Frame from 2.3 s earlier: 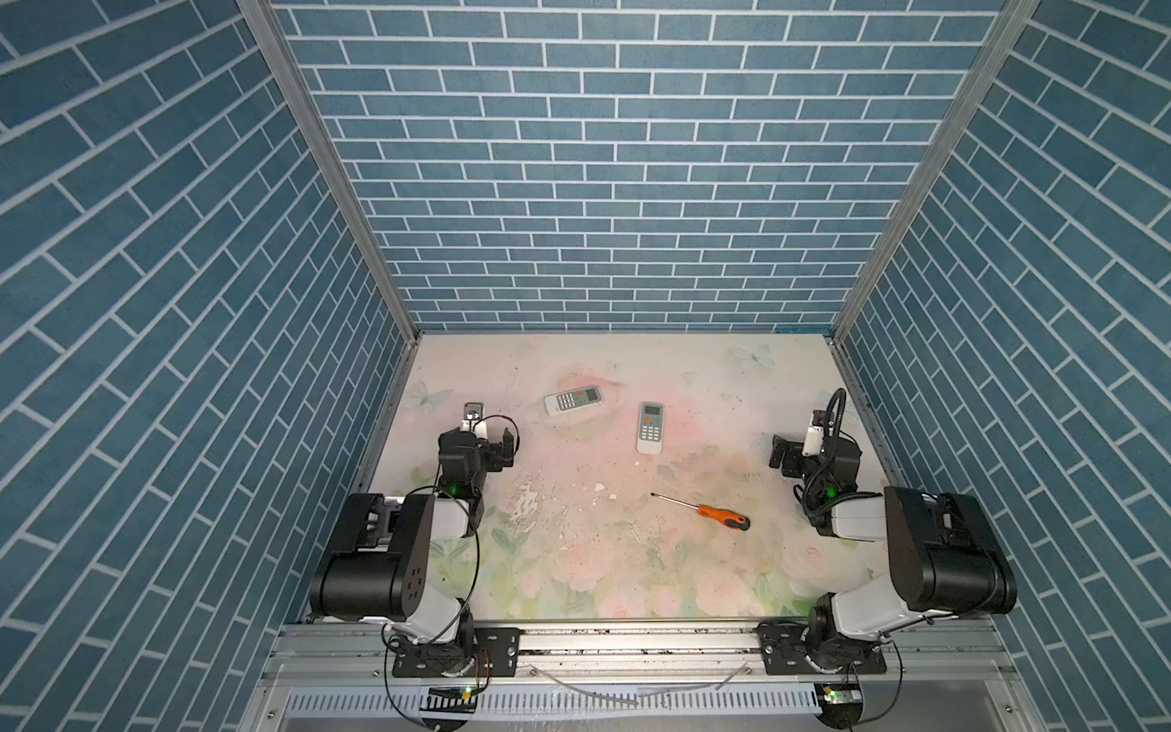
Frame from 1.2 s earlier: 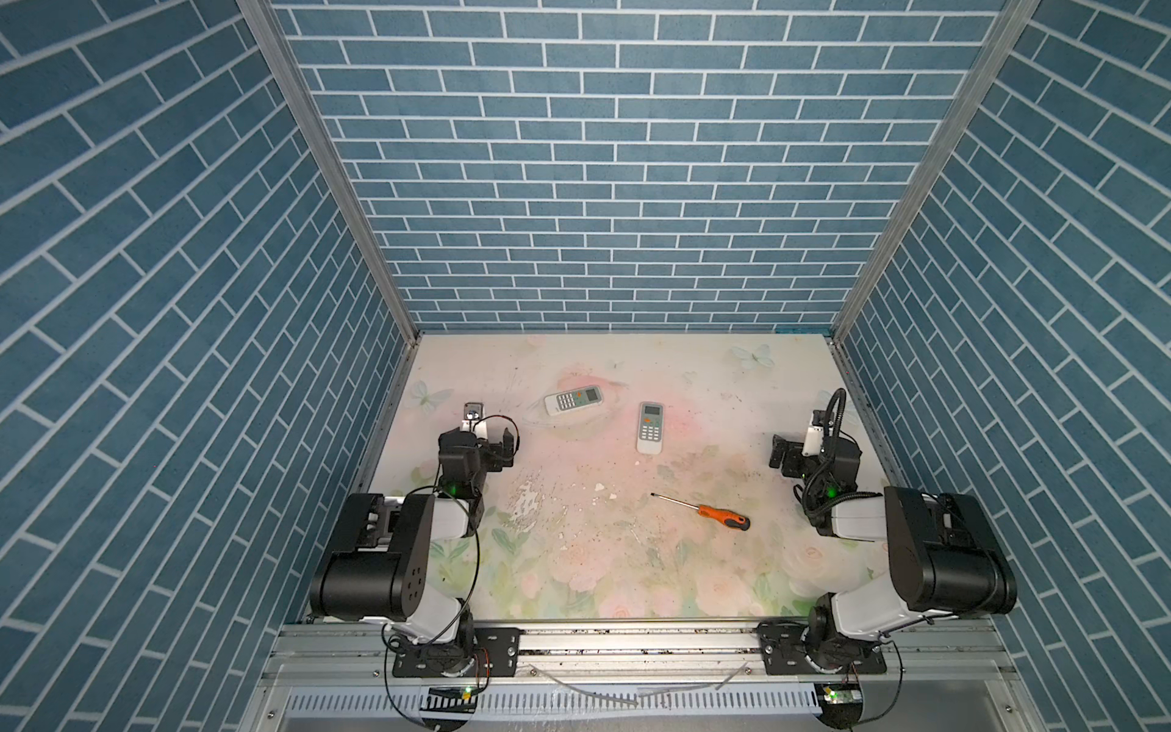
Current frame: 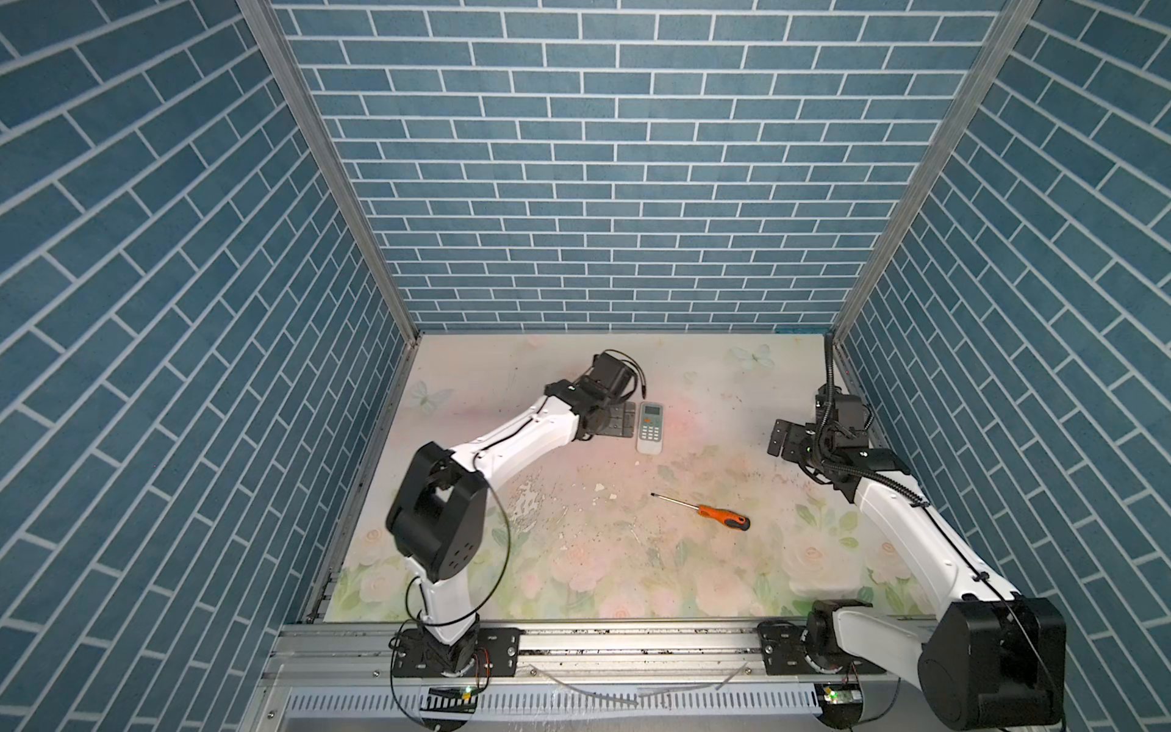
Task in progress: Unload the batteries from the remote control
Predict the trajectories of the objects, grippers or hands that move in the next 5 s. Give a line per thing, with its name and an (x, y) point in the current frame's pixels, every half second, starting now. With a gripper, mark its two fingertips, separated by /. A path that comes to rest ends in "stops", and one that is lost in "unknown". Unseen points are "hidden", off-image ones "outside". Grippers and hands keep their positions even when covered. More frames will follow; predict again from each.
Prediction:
white remote control: (650, 428) (650, 428) (650, 428) (650, 428) (649, 428) (646, 429) (643, 431) (638, 426) (639, 414) (642, 404) (644, 397)
robot's left gripper: (579, 416)/(623, 419) (638, 414)/(676, 424) (640, 411)/(672, 420) (633, 415)/(664, 421) (639, 419)/(661, 424) (636, 427)/(659, 429) (632, 424)/(654, 419) (631, 417)/(649, 406) (635, 407)/(651, 395) (636, 402)/(650, 389) (641, 395)/(653, 380)
robot's right gripper: (773, 434)/(819, 448) (769, 437)/(814, 451) (764, 440)/(808, 453) (762, 441)/(805, 454) (762, 442)/(804, 455) (752, 442)/(778, 449) (706, 443)/(723, 446) (668, 436)/(684, 436) (658, 426)/(674, 426) (656, 419)/(672, 419) (655, 419)/(668, 419)

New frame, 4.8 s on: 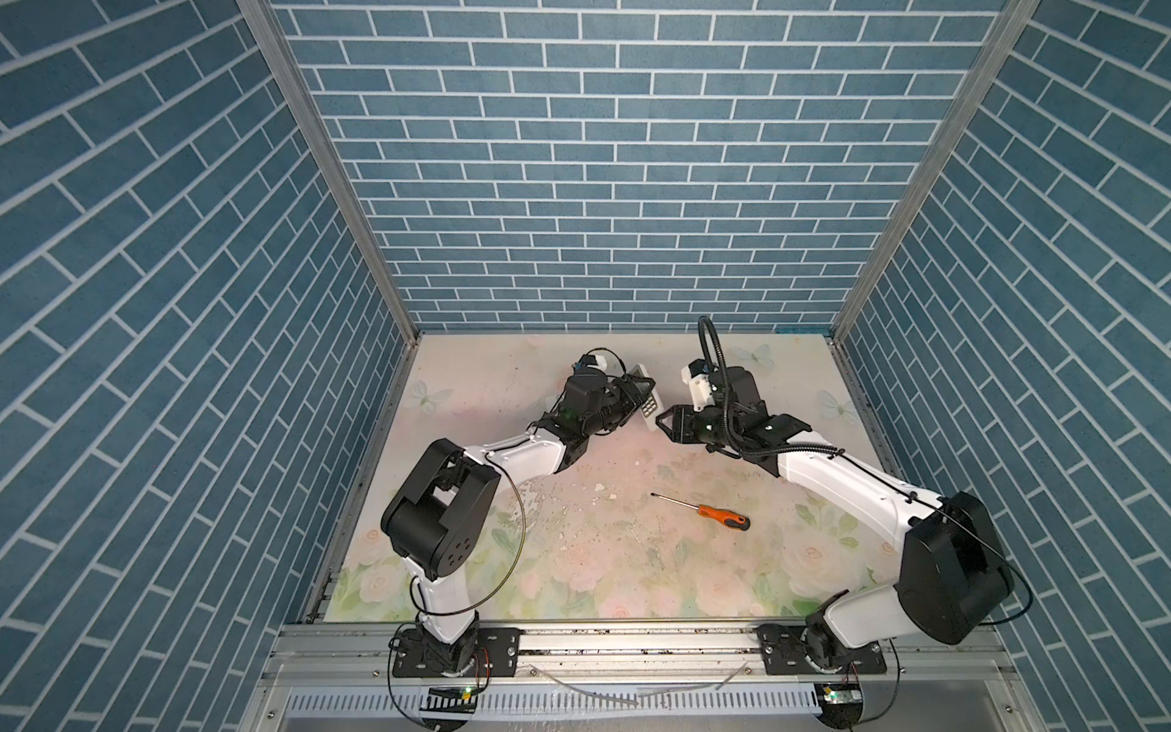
white remote control: (644, 397) (645, 397) (646, 397) (647, 398) (651, 402) (648, 408) (625, 421) (615, 428) (606, 428) (601, 429) (597, 429)
robot's left gripper: (640, 395)/(652, 381) (642, 394)/(653, 380) (641, 397)/(653, 382) (641, 398)/(654, 381) (619, 398)/(639, 374) (576, 412)/(606, 390) (587, 432)/(611, 403) (598, 432)/(613, 409) (606, 424)/(615, 406) (610, 423)/(614, 415) (609, 422)/(612, 416)
robot's right gripper: (656, 420)/(671, 421) (653, 414)/(663, 414) (652, 413)/(657, 413) (652, 413)/(657, 412) (660, 425)/(665, 424) (661, 434)/(667, 429) (650, 449)/(654, 443) (643, 448)/(647, 442) (636, 443)/(640, 437) stops

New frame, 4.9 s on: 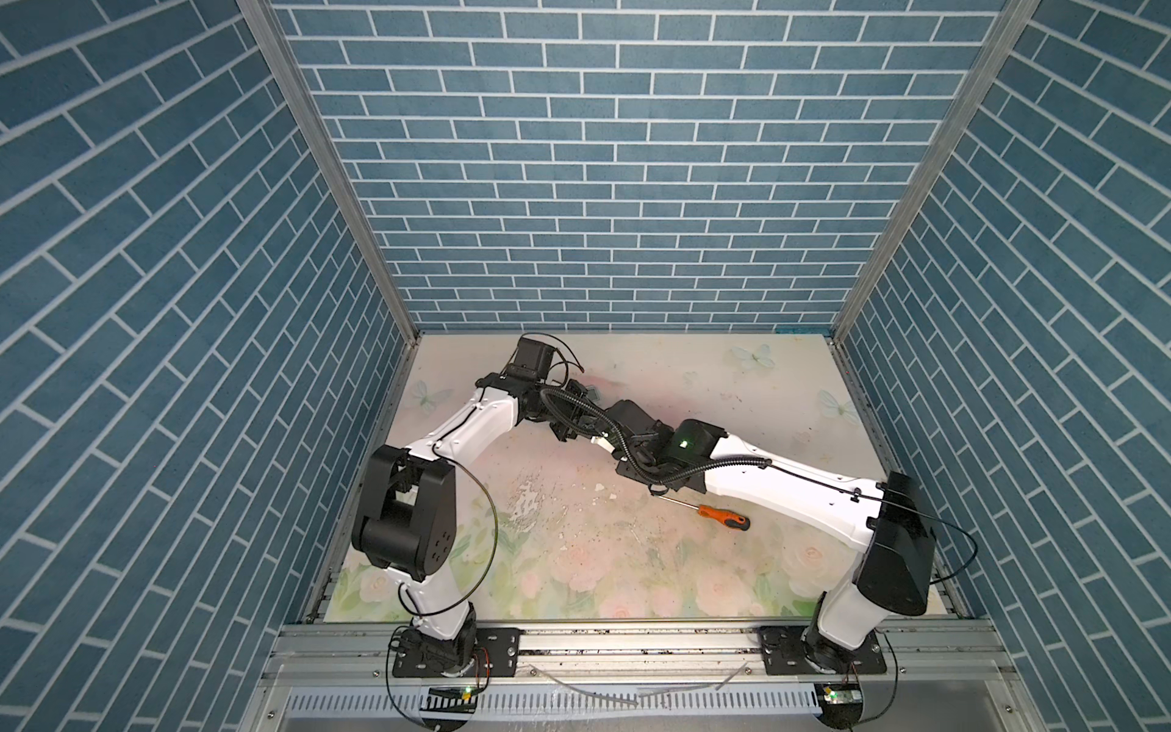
white remote control: (597, 430) (598, 425) (611, 425) (608, 408) (607, 395) stops
small white battery cover: hidden hidden (631, 437) (629, 417) (632, 401) stops
robot's left gripper: (609, 423)/(612, 417) (612, 412)/(615, 407) (608, 416)/(611, 411) (592, 398)/(594, 394) (592, 387)/(593, 384) stops
robot's right gripper: (632, 442)/(635, 435) (624, 447)/(638, 417) (634, 439)/(656, 414) (639, 410)/(654, 411) (642, 397)/(655, 404) (634, 407)/(645, 413) (633, 400)/(642, 406) stops

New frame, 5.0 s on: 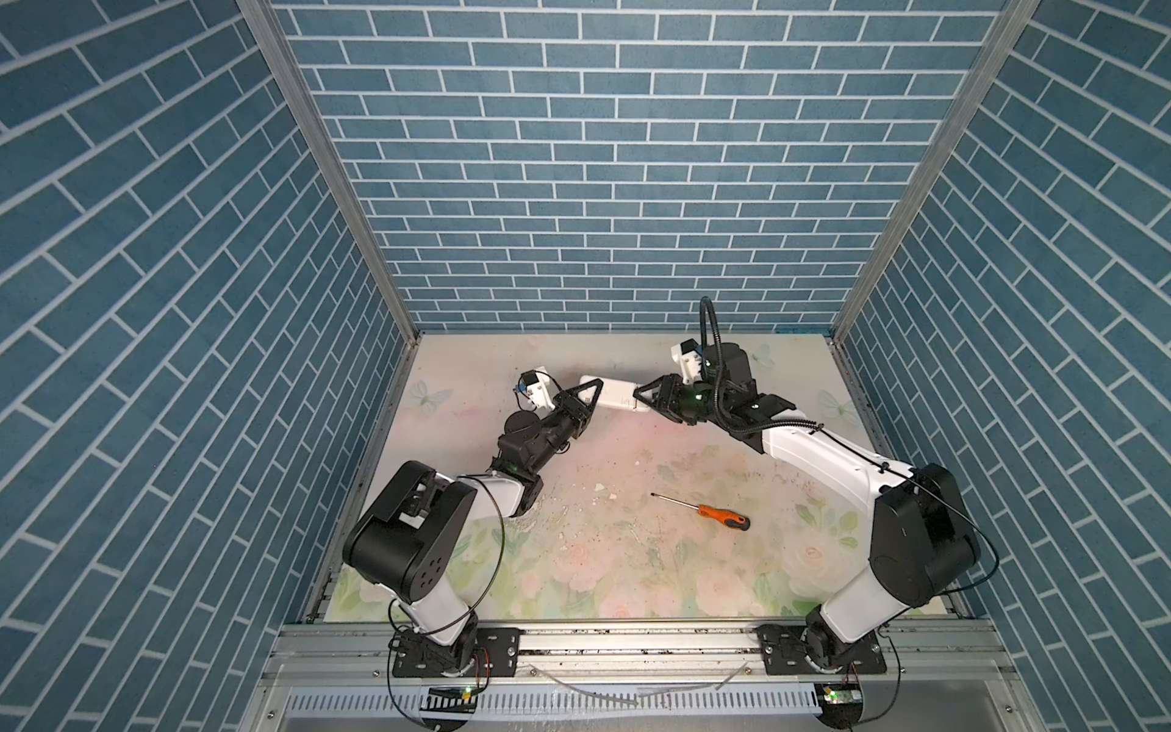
white remote control: (613, 393) (615, 401) (615, 401) (615, 403) (614, 407) (607, 428) (603, 443) (600, 446) (596, 457) (586, 473) (588, 480)
small white battery cover: (640, 399) (642, 408) (642, 408) (645, 407) (658, 405) (697, 423) hidden (701, 454) stops
robot's left gripper: (600, 385)/(601, 382) (602, 391)/(603, 388) (601, 391)/(602, 388) (602, 393)/(604, 391) (600, 396)/(602, 393) (594, 421)/(595, 418) (590, 434)/(592, 431) (587, 436)/(588, 433) (587, 448)/(589, 445) (572, 462)/(576, 459) (579, 471)/(583, 468)
robot's right gripper: (634, 394)/(641, 400) (638, 405)/(646, 409) (639, 405)/(645, 408) (636, 401)/(638, 402) (653, 391)/(654, 391) (699, 426)/(701, 427) (708, 451)/(710, 451) (693, 451)/(702, 450) (683, 448)/(694, 447) (678, 435)/(690, 434) (675, 434)/(686, 434)

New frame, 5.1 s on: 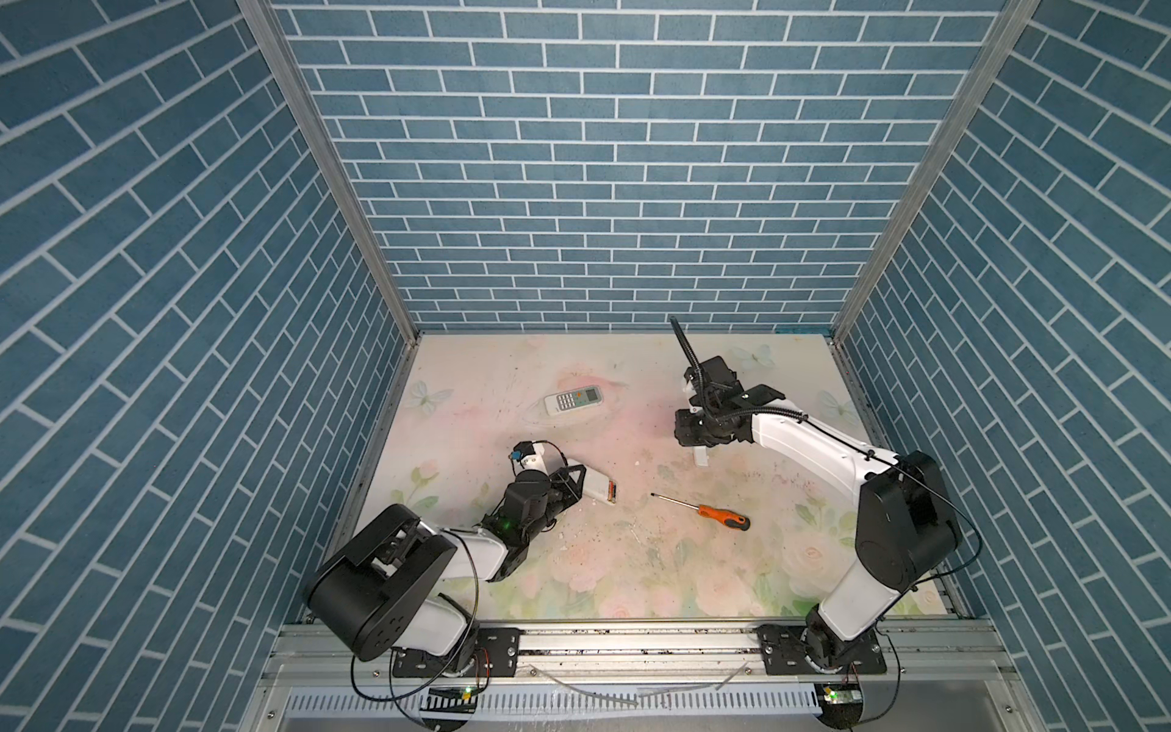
robot's left gripper: (580, 471)/(584, 468) (576, 479)/(585, 474) (570, 491)/(582, 482) (555, 500)/(573, 489) (556, 503)/(576, 492) (568, 500)/(586, 494) (567, 513)/(585, 508) stops
robot's right gripper: (674, 434)/(686, 434) (674, 434)/(686, 434) (672, 436)/(684, 435) (669, 437)/(681, 437) (681, 448)/(694, 447) (714, 504)/(737, 503) (715, 524)/(743, 519) (718, 524)/(752, 517) (713, 528)/(745, 521) (708, 529)/(734, 524) (701, 536)/(724, 529)

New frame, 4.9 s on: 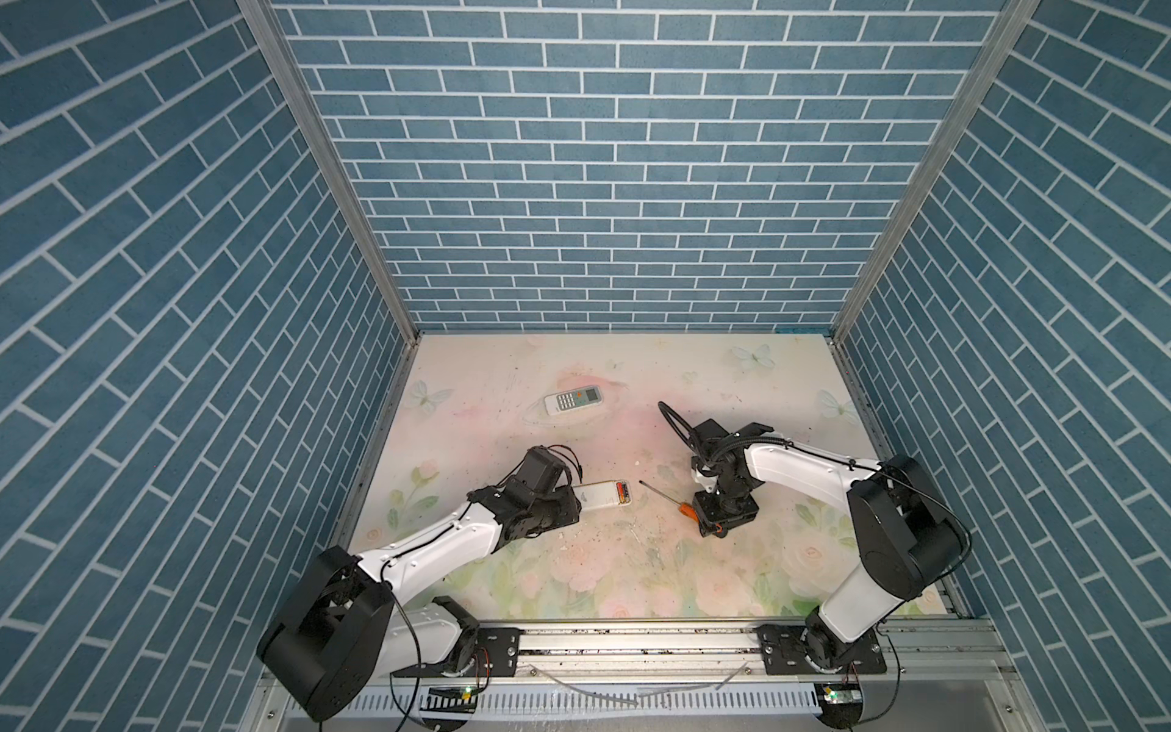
orange-handled screwdriver: (684, 509) (684, 507) (697, 500) (679, 472) (664, 456) (657, 448) (655, 442) (657, 422) (662, 391) (666, 377) (666, 377)
robot's left gripper: (561, 512)/(581, 507) (562, 511)/(581, 505) (562, 511)/(584, 503) (602, 472)/(619, 463) (647, 442)/(660, 434) (653, 442)/(661, 437) (657, 438)/(662, 435) (653, 424)/(657, 419) (666, 373)/(667, 368) stops
robot's right gripper: (703, 535)/(725, 528) (698, 531)/(721, 523) (702, 527)/(714, 522) (686, 505)/(697, 502) (667, 484)/(678, 481) (656, 474)/(666, 472) (655, 473)/(666, 471) (655, 449)/(678, 447) (666, 419)/(687, 420) (663, 394)/(682, 395) (661, 388)/(675, 389)

